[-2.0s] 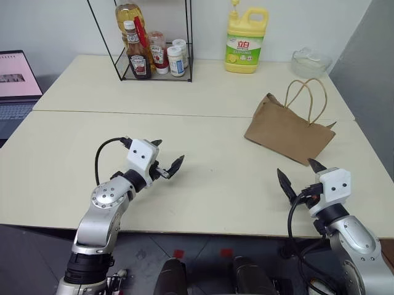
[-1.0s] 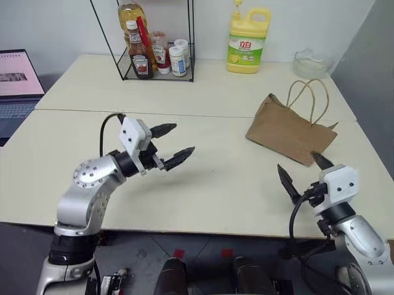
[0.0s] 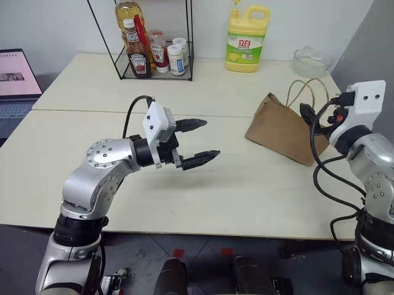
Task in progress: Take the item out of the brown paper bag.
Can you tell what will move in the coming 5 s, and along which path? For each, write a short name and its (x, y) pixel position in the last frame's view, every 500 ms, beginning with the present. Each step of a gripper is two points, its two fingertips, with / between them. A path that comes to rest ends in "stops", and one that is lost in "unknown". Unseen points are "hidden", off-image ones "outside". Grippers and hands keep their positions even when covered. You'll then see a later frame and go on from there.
brown paper bag: (290, 127) (290, 127) (289, 125) (273, 119) (229, 115) (183, 112) (185, 113) (187, 115) (188, 118) (189, 118) (193, 118)
left gripper: (207, 122)/(221, 151) (207, 120)/(220, 150) (190, 120)/(203, 148) (161, 141)/(173, 165) (148, 142)/(162, 164) (132, 141)/(150, 160) (127, 136)/(146, 155) (126, 135)/(145, 153) (126, 132)/(145, 151) (137, 127)/(156, 146) (145, 74)/(147, 77)
right gripper: (301, 103)/(333, 99) (310, 87)/(327, 84) (299, 82)/(302, 80) (266, 66)/(270, 62) (223, 63)/(226, 60) (179, 62)/(182, 60) (180, 66)/(183, 60) (181, 71)/(184, 60) (180, 84)/(188, 55) (215, 122)/(221, 92) (223, 162)/(240, 136)

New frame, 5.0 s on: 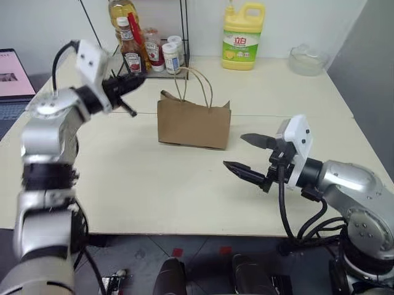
brown paper bag: (193, 118) (193, 118) (192, 130) (189, 151) (188, 163) (188, 163) (188, 163) (188, 163) (187, 162) (188, 158) (188, 156)
left gripper: (145, 74)/(147, 77) (157, 79)/(159, 82) (166, 108)/(167, 110) (165, 141)/(167, 143) (170, 162)/(167, 169) (176, 186)/(168, 201) (185, 194)/(174, 205) (187, 200)/(184, 203) (193, 176)/(191, 179) (196, 164)/(196, 167) (196, 160)/(195, 164)
right gripper: (223, 162)/(240, 136) (218, 158)/(238, 133) (221, 168)/(239, 143) (224, 183)/(239, 156) (225, 198)/(238, 169) (222, 210)/(233, 179) (220, 213)/(231, 181) (221, 213)/(231, 180) (234, 222)/(234, 187) (213, 216)/(205, 190) (202, 213)/(191, 191)

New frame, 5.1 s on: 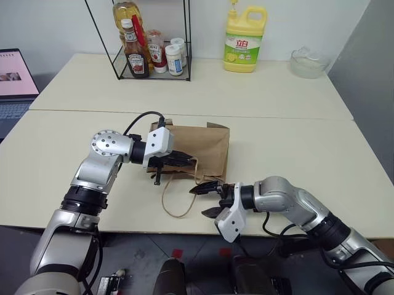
brown paper bag: (188, 155) (188, 154) (189, 153) (192, 148) (195, 145) (199, 146) (196, 147) (196, 149) (197, 150) stops
left gripper: (195, 159)/(195, 163) (199, 159)/(198, 162) (200, 146)/(200, 148) (201, 112)/(201, 115) (203, 94)/(203, 96) (207, 104)/(207, 107) (204, 106)/(204, 109) (203, 104)/(203, 106) (205, 103)/(205, 105) stops
right gripper: (201, 213)/(189, 192) (193, 211)/(181, 191) (193, 207)/(190, 202) (194, 205)/(193, 203) (196, 203)/(195, 201) (213, 194)/(209, 168) (198, 169)/(200, 138) (189, 168)/(186, 147) (185, 163)/(184, 144) (185, 158)/(184, 139) (186, 158)/(185, 138)

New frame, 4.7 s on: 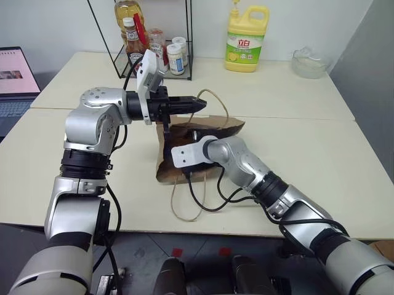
left gripper: (207, 103)/(207, 105) (208, 102)/(208, 104) (209, 102)/(209, 104) (201, 101)/(201, 104) (198, 101)/(198, 103) (199, 101)/(199, 104) stops
right gripper: (185, 158)/(185, 138) (186, 157)/(185, 138) (185, 157)/(185, 138) (187, 161)/(188, 141) (180, 160)/(181, 139) (180, 159)/(180, 137) (187, 157)/(187, 137) (193, 155)/(191, 136) (196, 156)/(194, 137) stops

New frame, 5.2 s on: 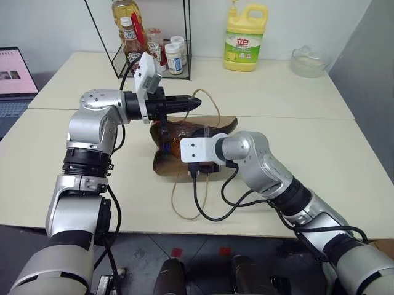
brown paper bag: (193, 146) (197, 148) (198, 149) (199, 149) (193, 142) (200, 146) (203, 144) (205, 142) (204, 142) (203, 141) (206, 133)
orange soda bottle: (193, 147) (195, 148) (197, 149) (199, 151) (184, 146) (182, 146) (192, 103) (244, 96) (274, 131) (305, 167) (306, 168)
left gripper: (201, 101)/(201, 103) (205, 101)/(205, 104) (206, 102)/(206, 105) (202, 104)/(202, 106) (201, 100)/(201, 103) (204, 97)/(204, 100) (205, 99)/(205, 102) (205, 99)/(205, 101) (203, 98)/(203, 100) (201, 97)/(201, 100) (166, 91)/(176, 104)
right gripper: (196, 158)/(196, 135) (199, 159)/(198, 136) (201, 159)/(198, 138) (206, 160)/(202, 139) (193, 159)/(191, 132) (190, 162)/(191, 130) (198, 131)/(205, 88) (239, 118)/(252, 79) (263, 138)/(276, 102) (288, 159)/(300, 126) (270, 154)/(287, 125)

